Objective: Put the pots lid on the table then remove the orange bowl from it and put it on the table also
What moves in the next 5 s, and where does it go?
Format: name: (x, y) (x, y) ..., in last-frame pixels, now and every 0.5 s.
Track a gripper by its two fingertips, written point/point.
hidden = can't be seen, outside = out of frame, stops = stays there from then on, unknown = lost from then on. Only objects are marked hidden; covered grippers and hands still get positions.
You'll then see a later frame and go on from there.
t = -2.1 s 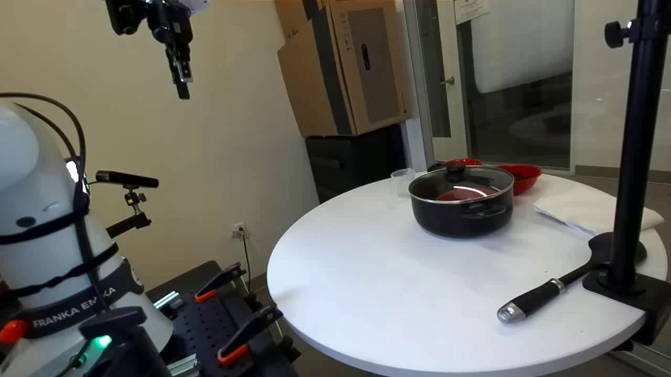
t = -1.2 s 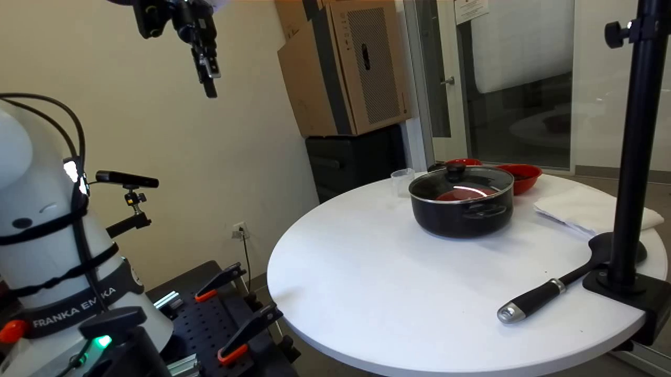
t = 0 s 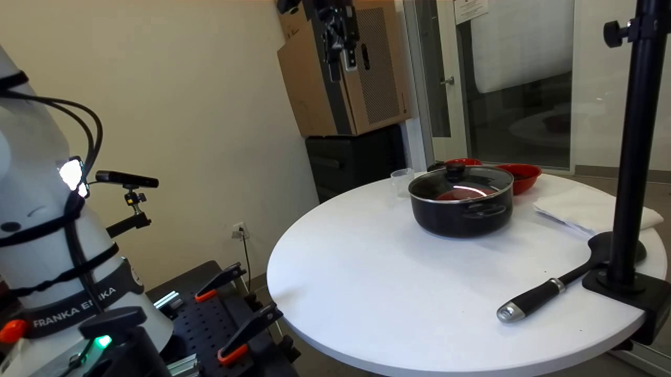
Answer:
gripper: (353, 71)/(339, 82) (354, 74)/(340, 84) (403, 81)/(386, 90) (428, 117)/(406, 121) (457, 128)/(430, 131) (472, 143)/(444, 145) (477, 162)/(448, 162) (473, 164)/(453, 164) (473, 166)/(445, 166) (465, 171)/(449, 171) (463, 166)/(447, 166)

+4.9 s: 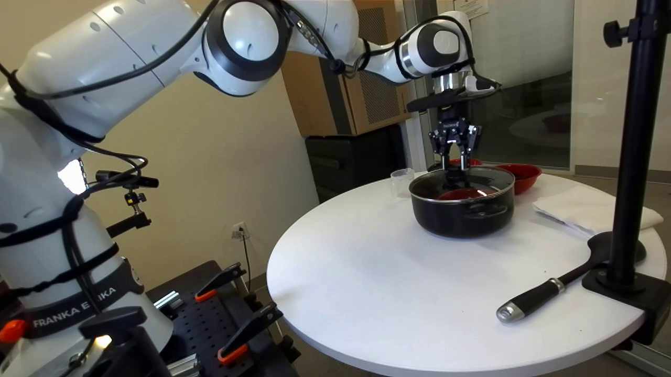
glass pot lid with black knob: (462, 183) (448, 149) (421, 139) (389, 158) (364, 173) (341, 195) (329, 220) (335, 232) (343, 238) (346, 247) (348, 256)
gripper: (465, 170)/(449, 171) (451, 132)/(436, 134) (426, 123)/(411, 126) (394, 143)/(380, 146) (366, 154)/(352, 157) (345, 179)/(331, 181) (331, 208)/(317, 210) (339, 217)/(324, 219) (350, 222)/(334, 225) (353, 232)/(337, 234) (354, 240)/(338, 241)

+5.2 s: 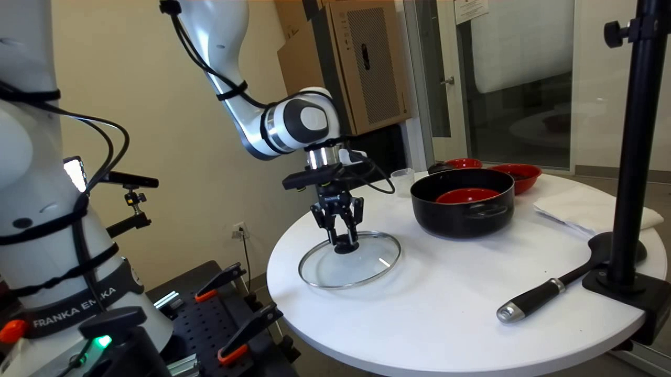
glass pot lid with black knob: (349, 260) (349, 265) (351, 264) (355, 265) (359, 267) stops
gripper: (354, 242)/(338, 243) (353, 248)/(337, 248) (355, 247)/(339, 248) (360, 248)/(343, 249) (366, 247)/(347, 248) (375, 238)/(350, 240) (374, 204)/(349, 206) (394, 147)/(366, 152) (437, 127)/(409, 134) (467, 142)/(437, 148) (462, 172)/(433, 175)

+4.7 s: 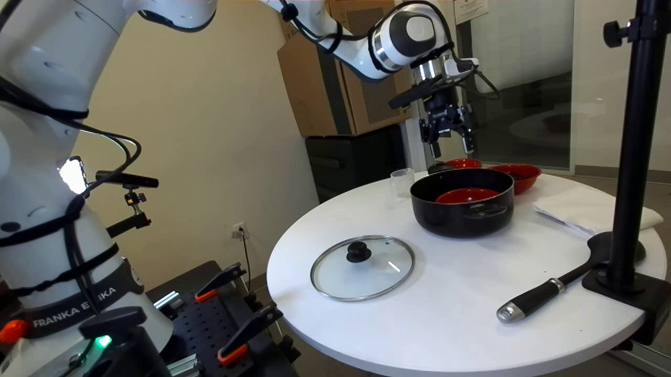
orange-red bowl: (468, 204) (468, 204) (468, 204) (468, 204) (468, 204) (468, 204) (470, 206) (472, 205) (462, 196) (452, 187) (440, 170)
gripper: (469, 153)/(440, 157) (460, 180)/(430, 182) (461, 186)/(430, 188) (462, 188)/(431, 190) (456, 194)/(424, 195) (456, 204)/(425, 205) (450, 213)/(435, 213) (448, 206)/(445, 206) (448, 194)/(445, 194) (433, 178)/(431, 178) (418, 159)/(416, 160)

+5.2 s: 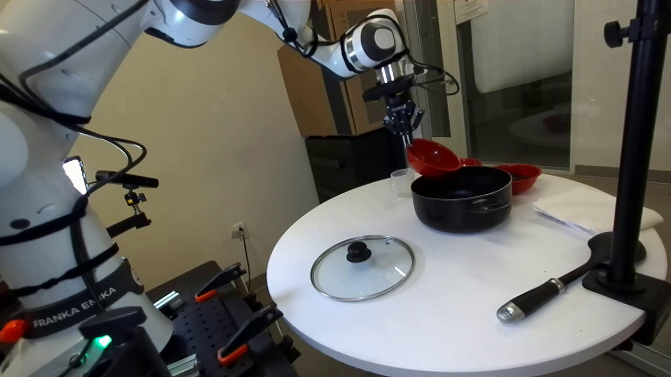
orange-red bowl: (433, 158) (408, 141) (379, 160) (361, 175) (361, 194) (372, 208) (374, 210) (376, 211) (377, 214) stops
gripper: (411, 147)/(410, 147) (389, 127)/(387, 128) (360, 149)/(358, 149) (333, 163)/(331, 164) (340, 186)/(339, 187) (348, 202)/(347, 203) (348, 204)/(347, 205) (350, 206)/(348, 207) (352, 211)/(351, 213) (351, 216)/(350, 217) (351, 218)/(349, 220)

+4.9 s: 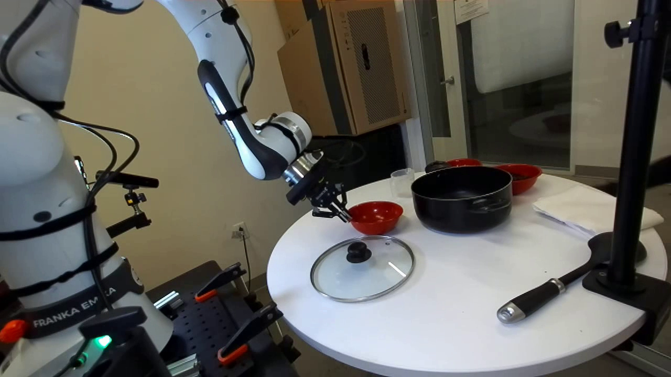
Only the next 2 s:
gripper: (351, 218)/(349, 220) (353, 216)/(346, 223) (354, 212)/(333, 228) (347, 193)/(320, 203) (352, 146)/(327, 153)

